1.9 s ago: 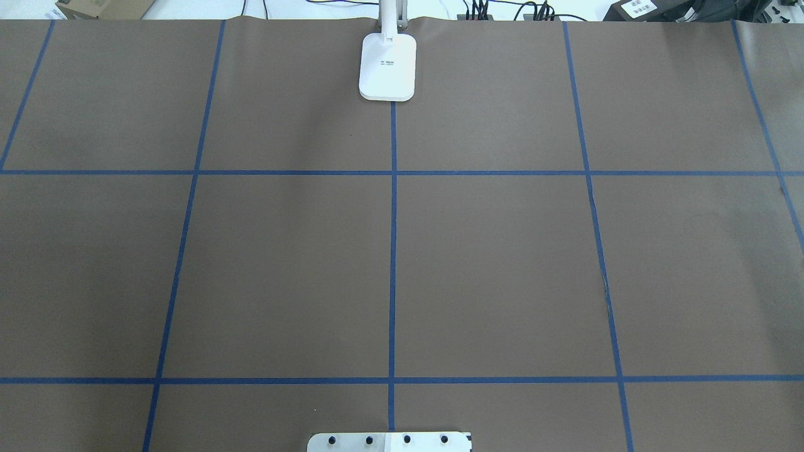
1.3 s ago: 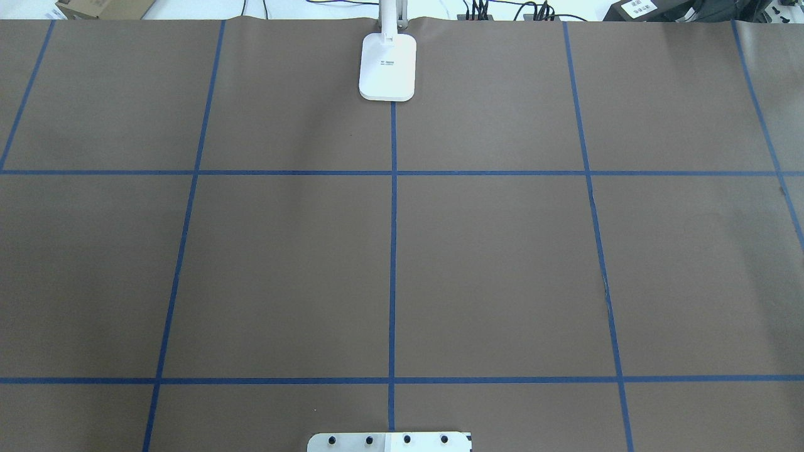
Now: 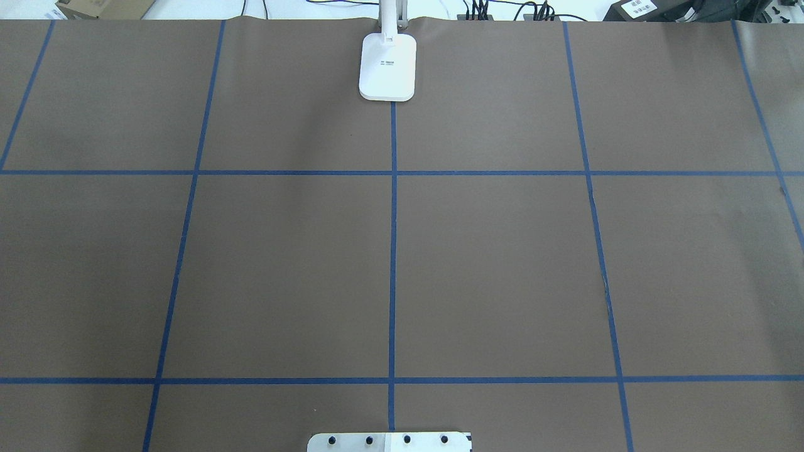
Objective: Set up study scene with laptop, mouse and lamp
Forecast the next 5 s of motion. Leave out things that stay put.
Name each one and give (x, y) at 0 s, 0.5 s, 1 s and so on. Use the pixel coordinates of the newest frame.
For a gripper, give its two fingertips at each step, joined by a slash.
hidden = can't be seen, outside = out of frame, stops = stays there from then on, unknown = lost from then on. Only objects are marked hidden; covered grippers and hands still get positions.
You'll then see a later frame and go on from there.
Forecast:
open gray laptop: hidden hidden hidden (13, 201) (91, 151) (179, 142) (257, 157) (283, 156) (295, 162) (302, 163) (302, 163)
robot's left gripper: outside outside outside outside (1, 46)/(3, 43) (132, 54)/(133, 52) (221, 77)/(221, 75) (259, 75)/(259, 73) (279, 85)/(279, 83) (289, 84)/(290, 82) (289, 84)/(289, 82)

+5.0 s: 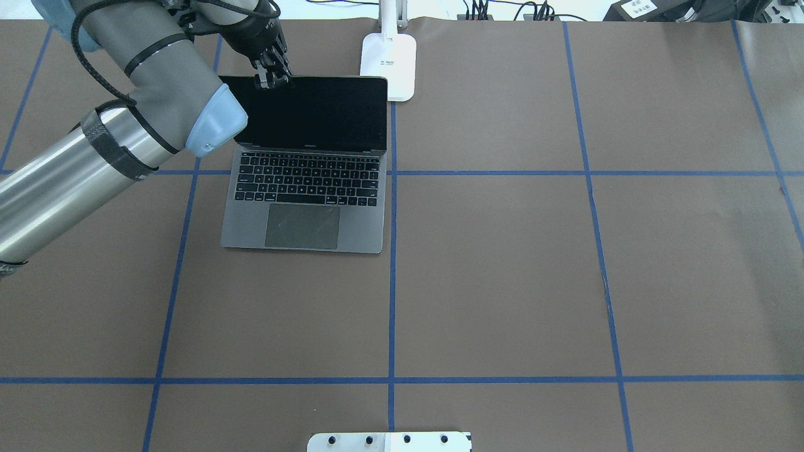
robot's left gripper: (289, 84)/(289, 82) (291, 83)/(291, 81) (291, 86)/(291, 74) (287, 89)/(286, 42) (234, 97)/(248, 43) (119, 130)/(155, 83) outside/(36, 93) outside outside outside outside

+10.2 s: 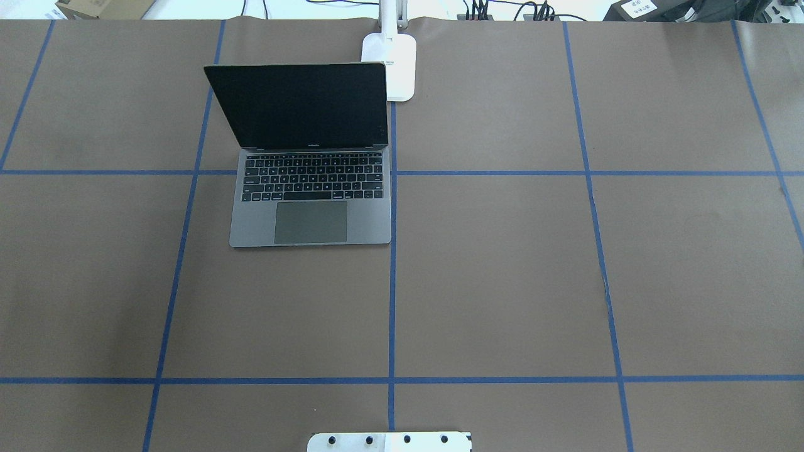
black mouse pad: hidden hidden hidden (793, 296) (739, 207) (681, 163) (603, 154) (537, 155) (480, 165) (469, 185) (469, 195)
robot's right gripper: outside outside outside outside (791, 193)/(791, 193) (729, 144)/(729, 144) (640, 135)/(640, 136) (556, 136)/(556, 136) (494, 149)/(494, 149) (474, 173)/(474, 174) (470, 168)/(470, 168)

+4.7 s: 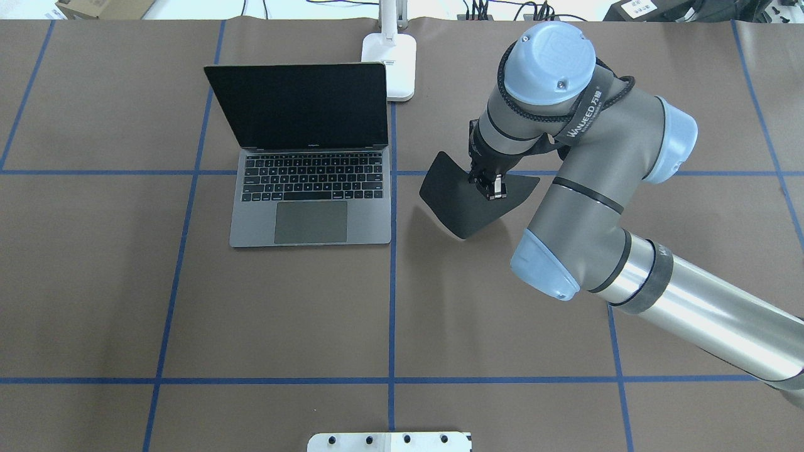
black mouse pad: (474, 196) (465, 194) (470, 187) (475, 181) (473, 182) (469, 184) (455, 183) (442, 181) stops
robot's right gripper: (474, 176)/(474, 177) (461, 159)/(461, 159) (467, 147)/(467, 147) (483, 141)/(483, 142) (488, 139)/(488, 139) (466, 146)/(466, 146) (440, 148)/(440, 148) (438, 147)/(438, 147) (437, 135)/(441, 159) (431, 127)/(452, 165) (469, 141)/(509, 159)

